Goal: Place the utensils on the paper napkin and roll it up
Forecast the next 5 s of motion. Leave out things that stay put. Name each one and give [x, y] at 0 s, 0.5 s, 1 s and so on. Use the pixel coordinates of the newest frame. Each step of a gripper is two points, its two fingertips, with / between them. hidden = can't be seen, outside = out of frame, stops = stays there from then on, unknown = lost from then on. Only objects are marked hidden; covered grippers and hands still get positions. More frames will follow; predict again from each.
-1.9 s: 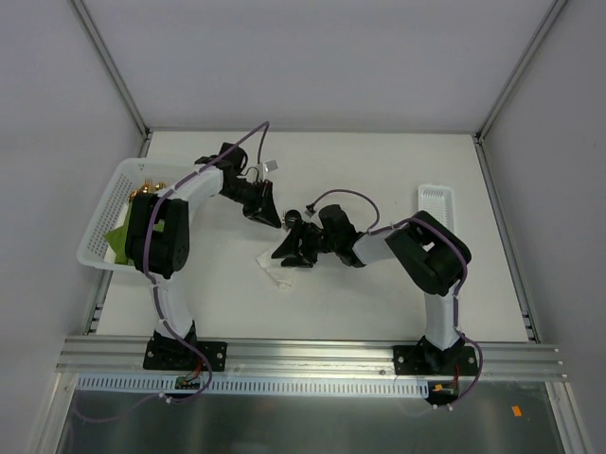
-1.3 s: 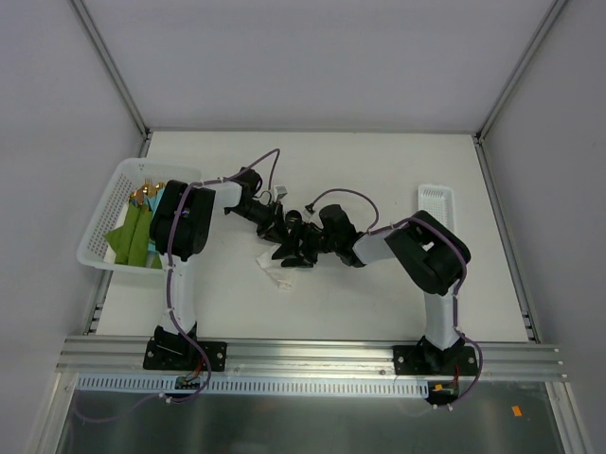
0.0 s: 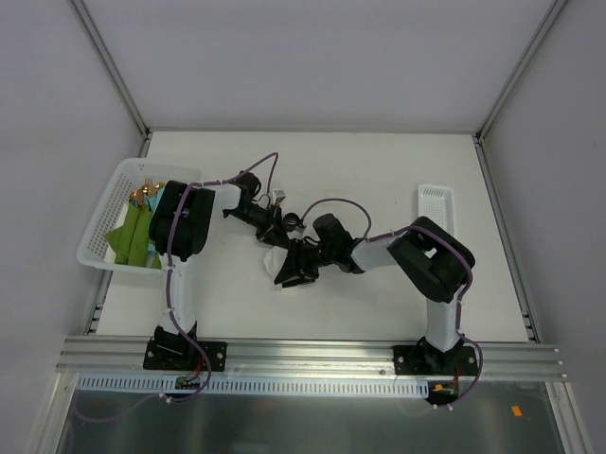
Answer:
robot's left gripper: [291, 247]/[291, 247] [277, 256]/[278, 256] [277, 258]/[278, 258] [277, 259]/[278, 259] [277, 259]/[278, 259] [277, 259]/[278, 259] [278, 259]/[278, 259] [276, 258]/[276, 257] [274, 257]/[276, 256] [274, 250]/[281, 248] [275, 249]/[284, 248]
robot's right gripper: [276, 283]/[283, 285] [275, 283]/[282, 286] [277, 281]/[286, 285] [287, 258]/[295, 262] [297, 256]/[306, 260] [289, 245]/[299, 249] [291, 246]/[293, 247] [292, 247]/[292, 247] [297, 254]/[297, 254] stops

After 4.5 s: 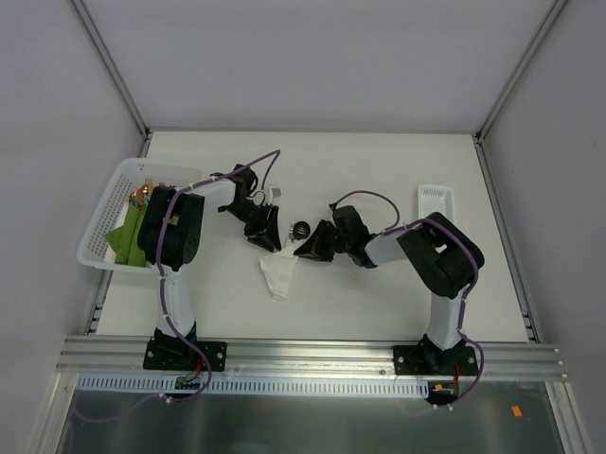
silver fork: [289, 257] [289, 257] [289, 257] [289, 257] [289, 257] [288, 256] [286, 251] [284, 246] stops
robot's left gripper: [274, 250]/[281, 248] [275, 249]/[284, 248] [283, 248]/[293, 249] [284, 248]/[291, 249] [288, 249]/[291, 249] [289, 248]/[292, 249] [285, 244]/[287, 245] [288, 238]/[290, 238] [293, 236]/[294, 236] stops

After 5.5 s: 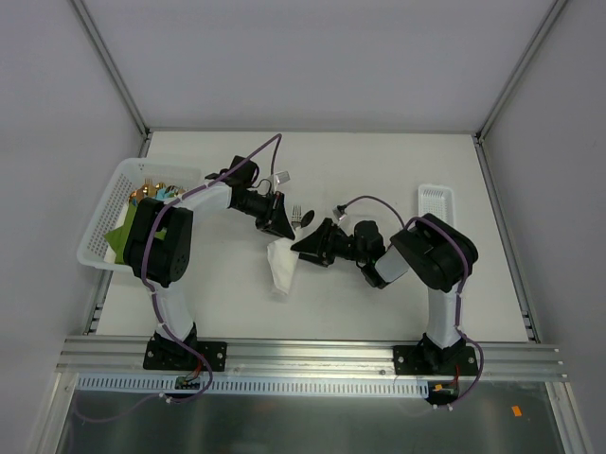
white paper napkin: [284, 261] [285, 260] [282, 259] [281, 253] [285, 241] [293, 232] [294, 232] [293, 229] stops
silver fork: [290, 244] [291, 244] [290, 243] [290, 238] [295, 226] [302, 217] [303, 217] [302, 214] [300, 211] [298, 210] [295, 209]
dark metal spoon: [294, 247] [295, 247] [294, 244] [295, 239] [299, 228] [306, 219] [307, 219] [307, 216] [305, 214] stops
robot's left gripper: [294, 237]/[295, 237] [296, 237]/[297, 236] [295, 236]/[296, 236] [285, 219]/[289, 218] [263, 189]/[274, 198] [280, 220]/[289, 237] [285, 228]/[298, 245] [285, 226]/[300, 239] [289, 225]/[301, 233] [293, 230]/[299, 232] [295, 235]/[297, 234]
robot's right gripper: [291, 246]/[297, 254] [288, 243]/[293, 250] [288, 243]/[289, 245] [287, 239]/[288, 239] [291, 222]/[292, 223] [299, 220]/[300, 221] [299, 218]/[300, 218] [299, 215]/[300, 216] [297, 210]/[297, 210] stops

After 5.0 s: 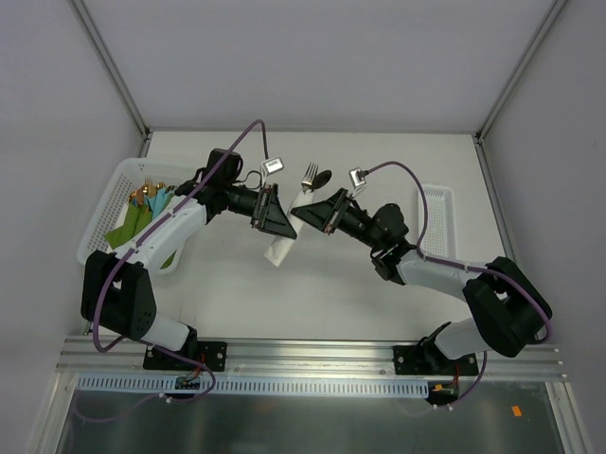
white paper napkin: [289, 228] [289, 229] [287, 226] [286, 223] [285, 219] [281, 214] [281, 214] [280, 217] [280, 219] [276, 224] [271, 227]
silver fork: [295, 209] [295, 210] [294, 208] [291, 205] [289, 201] [285, 196] [285, 196] [284, 199] [283, 201] [277, 206] [271, 209]
dark metal spoon: [302, 213] [301, 214] [299, 212] [298, 208] [296, 203] [292, 198] [292, 198] [291, 201] [289, 203] [284, 207] [279, 210]
robot's left gripper: [295, 235]/[297, 234] [296, 237]/[296, 236] [295, 235]/[295, 235] [292, 231]/[292, 232] [290, 229]/[291, 230] [287, 221]/[288, 223] [287, 222]/[288, 223] [286, 225]/[287, 227] [286, 224]/[287, 226] [273, 203]/[276, 207] [274, 209]/[277, 212]
robot's right gripper: [293, 209]/[293, 209] [292, 210]/[293, 210] [288, 207]/[292, 208] [287, 212]/[293, 211] [282, 215]/[285, 213] [284, 219]/[285, 219] [284, 219]/[285, 219] [283, 216]/[284, 216] [283, 217]/[283, 217] [281, 227]/[281, 227] [275, 226]/[275, 226]

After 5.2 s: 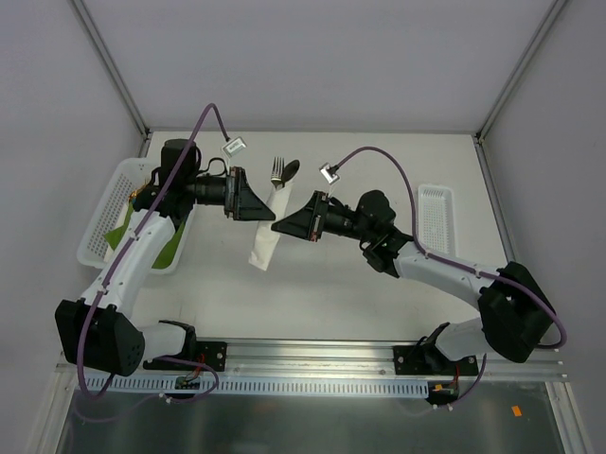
white paper napkin: [270, 227] [265, 226] [250, 223] [235, 220] [211, 213] [166, 206] [155, 215] [159, 227] [161, 235] [158, 235] [155, 235]
silver fork: [269, 209] [265, 209] [250, 207] [235, 205] [212, 198] [165, 191] [153, 202] [159, 214] [162, 223] [159, 223] [157, 223]
dark metal spoon: [277, 210] [273, 209] [257, 207] [241, 204] [217, 197] [170, 191] [158, 202] [164, 214] [166, 223] stops
robot's left gripper: [273, 211]/[276, 214] [274, 211]/[275, 213] [275, 211]/[275, 212] [262, 213]/[263, 214] [219, 197]/[220, 197] [169, 191]/[171, 191] [160, 201]/[161, 201] [169, 219]/[171, 218] [169, 224]/[170, 224] [161, 225]/[166, 224] [147, 221]/[157, 221]
robot's right gripper: [273, 226]/[273, 226] [268, 225]/[268, 225] [266, 226]/[267, 225] [267, 223]/[272, 221] [286, 231]/[294, 230] [287, 235]/[296, 235] [288, 239]/[297, 238] [289, 243]/[299, 244] stops

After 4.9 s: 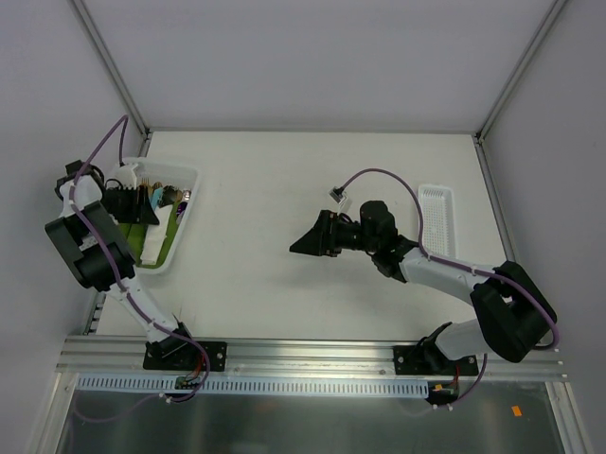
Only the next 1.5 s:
robot's left gripper: [148, 221]/[158, 221] [117, 194]/[144, 198] [200, 174]/[228, 194] [249, 184]/[275, 200]
robot's right gripper: [291, 248]/[300, 248] [305, 243]/[317, 243] [360, 233]/[385, 232] [381, 240]/[410, 242]

